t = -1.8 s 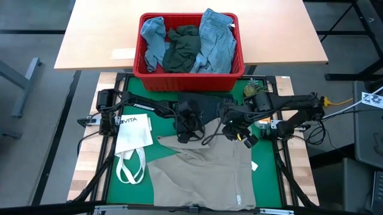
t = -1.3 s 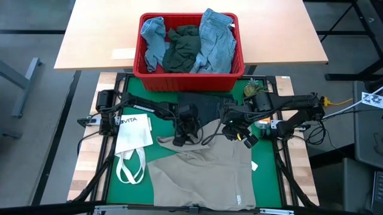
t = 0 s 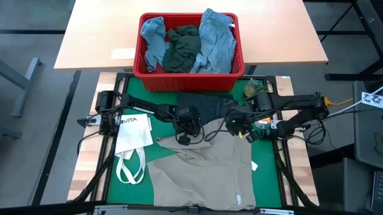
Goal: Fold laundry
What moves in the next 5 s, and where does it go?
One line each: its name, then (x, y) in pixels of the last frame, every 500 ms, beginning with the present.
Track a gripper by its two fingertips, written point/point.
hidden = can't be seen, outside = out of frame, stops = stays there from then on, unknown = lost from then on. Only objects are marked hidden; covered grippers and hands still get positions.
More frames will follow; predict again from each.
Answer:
beige shorts: (206, 168) (206, 168) (206, 168) (207, 168) (208, 166) (209, 163) (212, 153) (213, 147) (215, 143) (216, 148) (218, 156)
left gripper: (193, 135)/(194, 133) (191, 134)/(192, 132) (191, 134)/(192, 132) (190, 132)/(192, 130) (189, 129)/(191, 127) (187, 123)/(188, 121) (180, 107)/(181, 105) (175, 102)/(176, 100) (171, 104)/(172, 102) (170, 123)/(171, 121) (177, 151)/(177, 150)
right gripper: (232, 134)/(229, 124) (238, 124)/(236, 116) (236, 123)/(235, 119) (234, 121)/(233, 119) (230, 118)/(229, 116) (227, 115)/(226, 113) (226, 107)/(226, 105) (227, 100)/(226, 98) (228, 94)/(227, 93) (232, 104)/(231, 102) (242, 128)/(242, 127)

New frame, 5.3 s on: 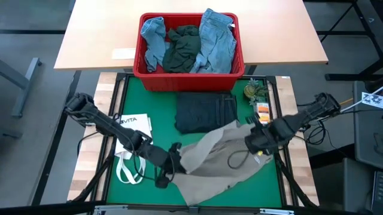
beige shorts: (220, 160) (216, 165) (215, 167) (216, 168) (217, 167) (216, 164) (212, 161) (200, 156) stops
left gripper: (182, 169)/(183, 167) (188, 191)/(189, 189) (186, 199)/(187, 197) (189, 197)/(191, 190) (185, 184)/(189, 171) (180, 171)/(183, 161) (176, 161)/(177, 159) (170, 152)/(171, 150) (176, 156)/(178, 149) (178, 170)/(181, 159) (178, 171)/(181, 161)
right gripper: (250, 146)/(250, 145) (262, 163)/(261, 161) (263, 174)/(262, 172) (265, 175)/(262, 170) (267, 174)/(263, 167) (262, 169)/(260, 164) (253, 161)/(252, 159) (244, 152)/(242, 149) (241, 150)/(238, 143) stops

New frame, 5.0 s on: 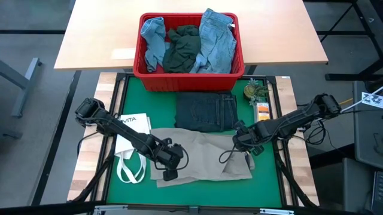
left gripper: (178, 171)/(181, 161) (178, 171)/(182, 161) (179, 171)/(183, 161) (179, 173)/(182, 163) (177, 179)/(181, 169) (177, 181)/(181, 171) (177, 181)/(182, 171) (177, 181)/(181, 171) (177, 181)/(181, 171) (177, 181)/(181, 171) (171, 184)/(175, 174)
right gripper: (240, 151)/(238, 146) (239, 151)/(237, 146) (239, 150)/(237, 146) (241, 150)/(238, 143) (238, 151)/(234, 144) (235, 153)/(231, 146) (235, 156)/(232, 148) (241, 170)/(238, 161) (247, 181)/(243, 173) (248, 178)/(245, 171) (247, 177)/(245, 172)

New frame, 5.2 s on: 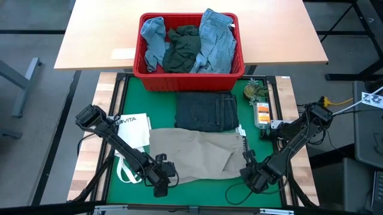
beige shorts: (200, 156) (200, 156) (200, 156) (200, 155) (204, 151) (209, 148) (210, 151) (208, 156) (207, 161) stops
left gripper: (168, 185)/(173, 176) (169, 183)/(172, 178) (169, 182)/(171, 180) (170, 172)/(171, 170) (169, 151)/(170, 149) (171, 142)/(172, 140) (178, 156)/(179, 154) (180, 178)/(181, 177) (180, 186)/(182, 183) (184, 177)/(187, 171) (189, 168)/(191, 160)
right gripper: (247, 176)/(245, 173) (246, 176)/(245, 174) (246, 176)/(245, 174) (243, 165)/(242, 163) (238, 136)/(237, 134) (236, 118)/(235, 117) (241, 132)/(240, 131) (251, 155)/(249, 153) (254, 165)/(252, 162) (248, 165)/(246, 159) (243, 165)/(239, 155)

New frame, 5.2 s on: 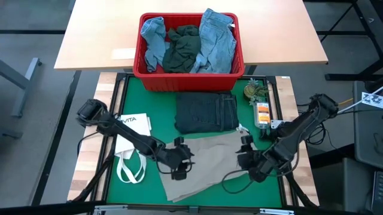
left gripper: (191, 164)/(193, 155) (192, 160)/(194, 153) (190, 161)/(193, 154) (186, 173)/(189, 164) (182, 186)/(184, 175) (177, 192)/(181, 182) (173, 196)/(177, 186) (178, 195)/(181, 185) (180, 197)/(183, 187) (176, 201)/(180, 192) (173, 205)/(178, 196)
right gripper: (241, 165)/(237, 153) (239, 172)/(236, 163) (240, 176)/(237, 167) (238, 167)/(235, 158) (236, 157)/(233, 147) (238, 155)/(236, 147) (237, 156)/(235, 148) (236, 161)/(233, 152) (240, 167)/(236, 157) (246, 170)/(242, 161) (250, 173)/(247, 165)

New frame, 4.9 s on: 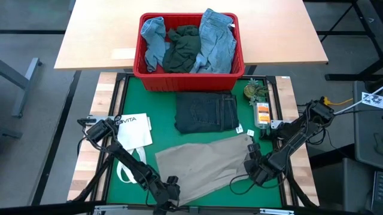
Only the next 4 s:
left gripper: (173, 205)/(178, 196) (173, 205)/(178, 196) (179, 201)/(183, 190) (184, 189)/(189, 177) (191, 164)/(195, 154) (191, 155)/(194, 146) (187, 158)/(191, 149) (182, 169)/(187, 158) (171, 187)/(176, 175)
right gripper: (251, 173)/(247, 165) (247, 175)/(244, 166) (238, 179)/(233, 167) (235, 183)/(229, 171) (232, 187)/(226, 177) (234, 189)/(230, 181) (236, 191)/(232, 183) stops

